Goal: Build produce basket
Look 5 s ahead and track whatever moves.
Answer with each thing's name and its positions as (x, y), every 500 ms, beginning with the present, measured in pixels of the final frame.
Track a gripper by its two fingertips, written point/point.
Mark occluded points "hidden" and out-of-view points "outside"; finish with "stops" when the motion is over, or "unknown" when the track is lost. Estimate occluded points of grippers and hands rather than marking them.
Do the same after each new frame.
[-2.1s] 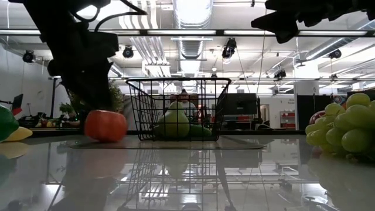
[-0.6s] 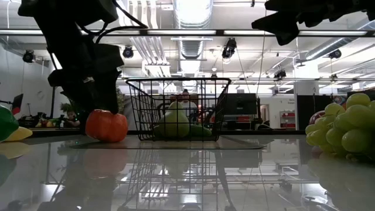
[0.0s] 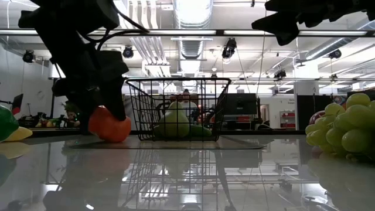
orange bell pepper: (110, 124) hidden hidden hidden hidden hidden hidden hidden (188, 7) (195, 45) (201, 95)
robot's left gripper: (102, 119)/(121, 118) (103, 117)/(117, 115) (111, 61)/(115, 42) outside outside outside outside outside outside outside outside
robot's right gripper: (267, 6)/(255, 22) (267, 6)/(255, 22) (263, 3)/(251, 19) outside outside outside outside outside outside (193, 39)/(195, 46) (199, 96)/(201, 96)

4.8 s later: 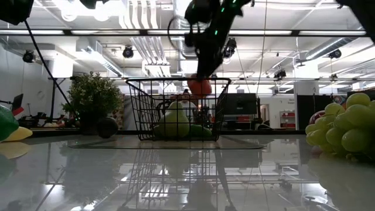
orange bell pepper: (200, 86) (202, 109) (201, 109) (200, 111) (201, 116) (201, 121) (201, 120) (200, 121) (198, 124) (196, 126) (196, 126)
green pear: (174, 122) (174, 122) (174, 122) (174, 122) (174, 122) (174, 122) (174, 122) (174, 122) (168, 121) stops
robot's right gripper: (198, 82)/(200, 83) (199, 107)/(201, 103) (200, 109)/(201, 104) (200, 109)/(202, 104) (199, 104)/(202, 100) (196, 92)/(197, 90) (201, 107)/(201, 107) (196, 110)/(196, 110) (185, 109)/(185, 109) (186, 110)/(186, 109) (192, 56)/(192, 56)

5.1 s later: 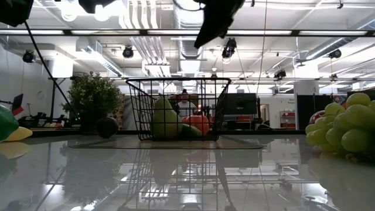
robot's left gripper: outside (129, 19)/(139, 4) (111, 50)/(119, 42) (101, 88)/(104, 93) (106, 110)/(107, 120) (106, 114)/(110, 123) (106, 116)/(109, 123) (108, 107)/(111, 111) (103, 109)/(111, 113) (102, 114)/(110, 119) (104, 118)/(112, 123)
robot's right gripper: (196, 46)/(196, 46) (228, 16)/(228, 16) (243, 21)/(243, 21) (242, 31)/(242, 31) (243, 34)/(243, 34) (245, 40)/(245, 40) (245, 40)/(245, 40) (245, 41)/(245, 41) (246, 42)/(246, 42) (243, 36)/(242, 36) (240, 31)/(240, 31)

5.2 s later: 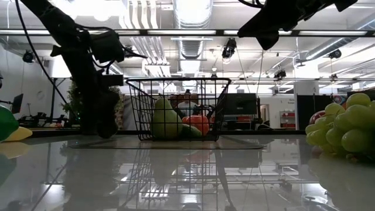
dark avocado: (107, 127) (107, 127) (114, 91) (122, 46) (136, 16) (154, 11) (160, 17) (160, 17) (159, 17) (160, 17) (167, 22)
robot's left gripper: (104, 118)/(112, 123) (101, 127)/(107, 132) (107, 110)/(112, 112) (123, 52)/(128, 42) (142, 26)/(141, 6) (160, 22)/(158, 1) (166, 26)/(164, 5) (165, 27)/(164, 7) (165, 27)/(164, 6) (165, 29)/outside (160, 25)/outside
robot's right gripper: (240, 31)/(240, 31) (241, 32)/(241, 32) (240, 31)/(240, 31) (231, 12)/(231, 12) outside outside (167, 12)/(171, 16) (160, 12)/(166, 14) (160, 14)/(164, 15) (160, 15)/(165, 17) (166, 22)/(172, 29)

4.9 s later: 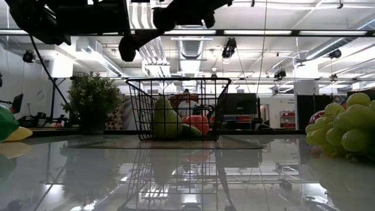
dark avocado: (165, 19) (174, 32) (182, 70) (181, 92) (179, 104) (179, 120) stops
robot's left gripper: (161, 26)/outside (158, 22)/outside (154, 16)/outside (154, 17)/outside (154, 18)/outside (154, 18)/outside (154, 19)/outside (155, 8)/outside outside stops
robot's right gripper: (164, 23)/(170, 28) (173, 28)/(180, 36) (180, 68)/(188, 73) (170, 90)/(177, 94) (171, 109)/(179, 111) (170, 116)/(181, 118) (171, 111)/(180, 111) (186, 70)/(190, 71) (228, 14)/(227, 20) (309, 18)/(298, 27) outside

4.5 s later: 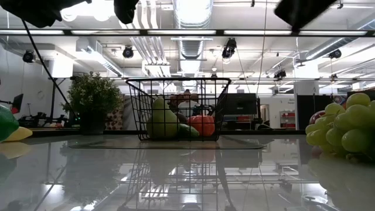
bunch of green grapes: (352, 128) (352, 128) (352, 128) (352, 128) (351, 127) (351, 127) (351, 127) (346, 116) (310, 67) (233, 12) (200, 23)
robot's right gripper: (309, 18)/(298, 27) outside outside outside outside outside outside outside outside/(373, 49) outside/(263, 1) (210, 0)/(211, 4)

